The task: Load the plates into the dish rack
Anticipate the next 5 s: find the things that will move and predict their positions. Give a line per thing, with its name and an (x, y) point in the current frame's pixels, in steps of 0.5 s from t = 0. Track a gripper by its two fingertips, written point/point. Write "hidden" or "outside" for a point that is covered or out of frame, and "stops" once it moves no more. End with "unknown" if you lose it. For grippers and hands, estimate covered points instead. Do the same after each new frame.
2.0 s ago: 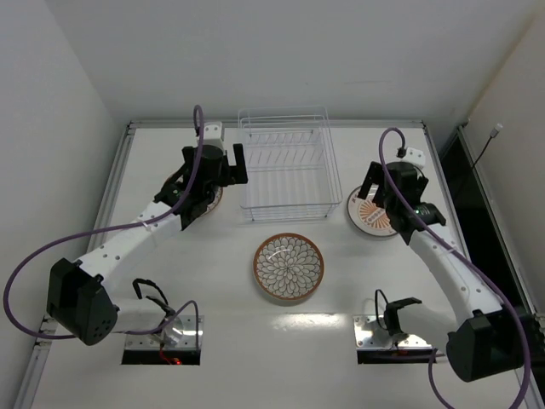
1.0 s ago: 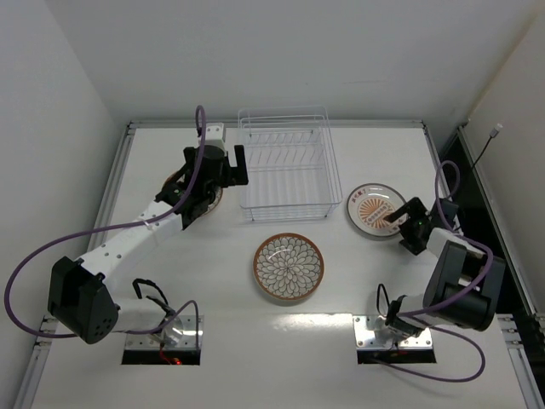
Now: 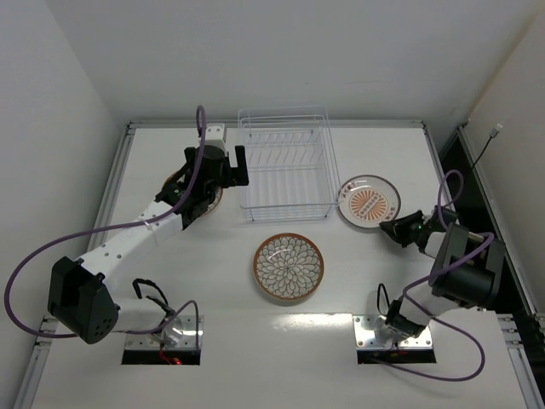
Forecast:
orange sunburst plate: (369, 202) (408, 163) (369, 131) (336, 126) (324, 129) hidden hidden (317, 135) stops
robot's right gripper: (382, 224)/(382, 224) (424, 189)/(424, 189) (385, 145)/(385, 145) (352, 133)/(352, 133) (342, 132)/(342, 132) (330, 135)/(331, 135) (321, 141)/(327, 141) (326, 146)/(349, 150) (323, 222)/(343, 226) (318, 258)/(335, 264) (313, 260)/(325, 265)

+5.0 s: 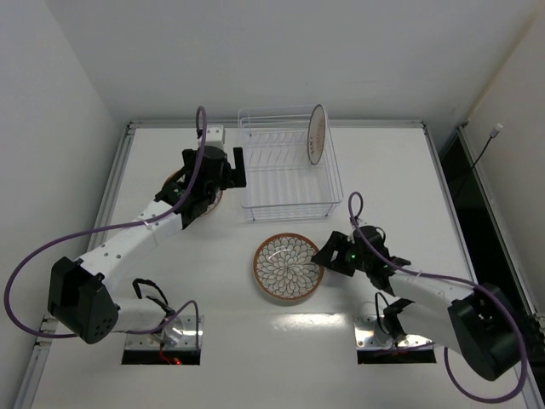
brown-rimmed floral plate: (288, 267) (293, 266) (320, 224) (326, 171) (303, 139) (301, 126) (307, 116) (306, 118) (303, 125) (296, 133) (287, 137)
robot's right gripper: (313, 260)/(325, 265) (317, 267)/(317, 267) (354, 219)/(355, 219) (355, 163)/(356, 163) (329, 122)/(330, 123) (319, 121)/(319, 121) (319, 111)/(320, 111) (315, 116)/(316, 115) (310, 122)/(310, 122) (297, 131)/(299, 130) (282, 145)/(290, 144)

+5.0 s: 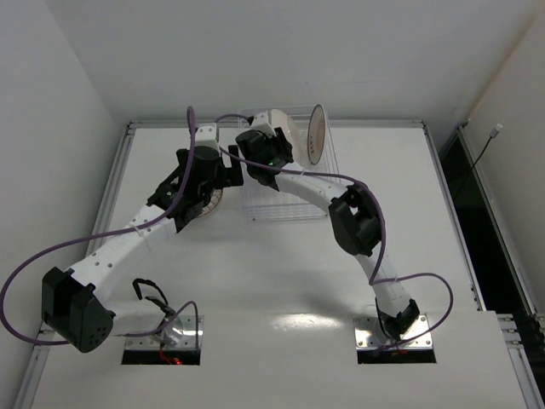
brown-rimmed floral plate: (287, 137) (289, 137) (299, 135) stops
brown-rimmed floral plate: (192, 193) (192, 193) (192, 193) (192, 193) (192, 193) (192, 193) (192, 193) (192, 193) (191, 193) (175, 195) (197, 155)
robot's left gripper: (207, 169)/(239, 167) (208, 169)/(240, 168) (208, 169)/(240, 168) (208, 169)/(240, 167) (207, 168)/(239, 167) (198, 175)/(230, 176) (209, 195)/(236, 203) (205, 198)/(230, 205) (198, 201)/(220, 207) (202, 202)/(202, 202) (205, 127)/(206, 127)
robot's right gripper: (282, 145)/(290, 144) (282, 142)/(290, 141) (304, 131)/(307, 131) (298, 132)/(307, 134) (292, 129)/(310, 133) (300, 152)/(321, 155) (312, 162)/(336, 162) (318, 167)/(343, 166) (327, 168)/(352, 168) (332, 169)/(357, 169) (337, 170)/(362, 172)

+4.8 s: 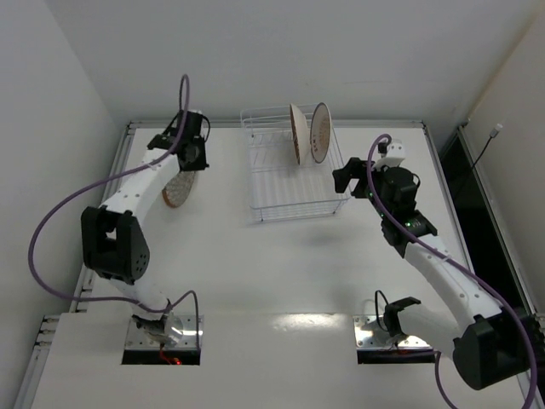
brown-rimmed floral plate: (181, 179) (222, 121) (257, 119) (275, 121) (276, 125) (276, 136) (280, 137) stops
robot's left gripper: (200, 167)/(200, 167) (216, 103)/(217, 103) (262, 110)/(262, 110) (272, 107)/(272, 107) (272, 112)/(272, 112) (274, 126)/(274, 126) (279, 120)/(289, 114) (286, 105)/(302, 99) (276, 104)/(297, 101) (227, 120)/(257, 120) (197, 157)/(229, 156)
robot's right gripper: (336, 170)/(360, 172) (339, 173)/(364, 176) (350, 174)/(374, 179) (350, 173)/(373, 178) (349, 173)/(373, 178) (349, 173)/(373, 178) (349, 173)/(372, 178) (348, 173)/(371, 177) (352, 175)/(375, 181) (351, 182)/(360, 185) (351, 188)/(353, 188)

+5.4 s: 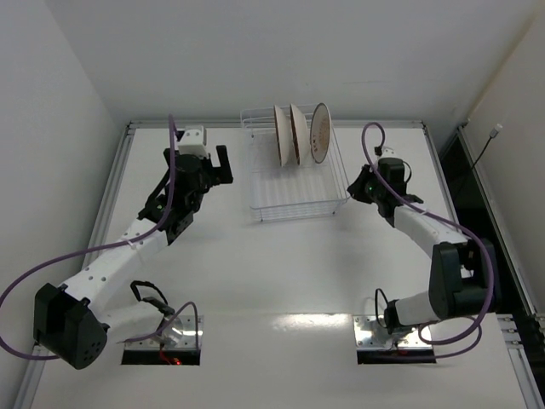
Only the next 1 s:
robot's right gripper: (348, 188)/(348, 188) (332, 192)/(343, 196) (341, 180)/(360, 187)

